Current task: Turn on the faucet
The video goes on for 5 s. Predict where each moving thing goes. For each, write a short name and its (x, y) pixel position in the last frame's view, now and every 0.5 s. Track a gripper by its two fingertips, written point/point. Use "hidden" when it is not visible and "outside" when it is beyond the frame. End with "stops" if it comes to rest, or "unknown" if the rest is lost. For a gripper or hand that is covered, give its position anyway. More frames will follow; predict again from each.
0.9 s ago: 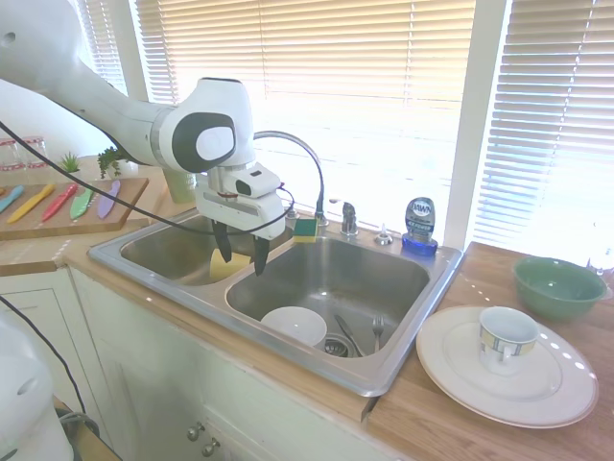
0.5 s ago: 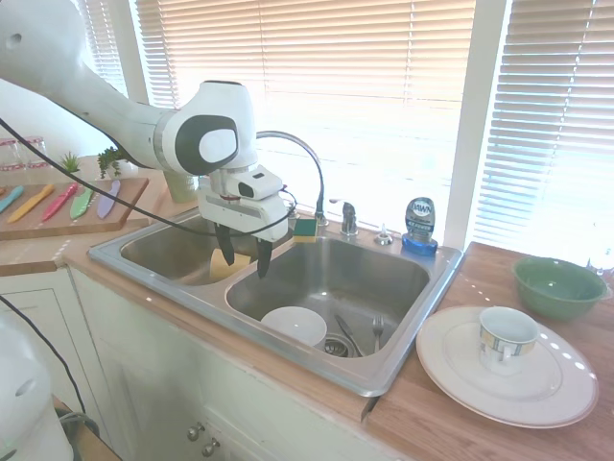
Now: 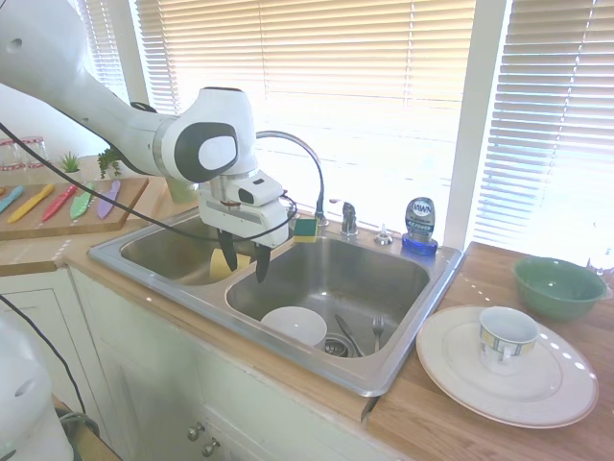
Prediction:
chrome faucet lever handle: (345, 206) (345, 206) (345, 206) (345, 206) (347, 204) (347, 202) (347, 202) (347, 202) (348, 202) (352, 196) (352, 196)
gripper: (264, 281)/(235, 268) (267, 277)/(250, 270) (298, 239)/(294, 238) (322, 217)/(322, 217) (329, 208)/(329, 208) (325, 200)/(325, 200) (324, 205)/(324, 205) (325, 213)/(325, 213) (339, 200)/(339, 200) (345, 185)/(345, 185) (345, 181)/(345, 181)

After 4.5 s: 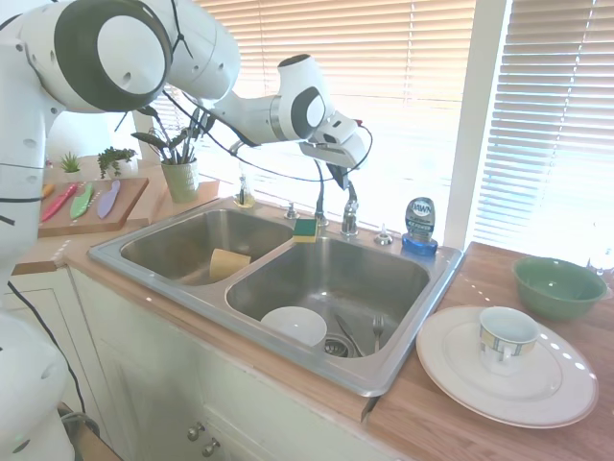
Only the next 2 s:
gripper: (345, 185)/(345, 185) (345, 181)/(345, 181) (321, 223)/(321, 223) (283, 234)/(283, 234) (240, 283)/(239, 282)

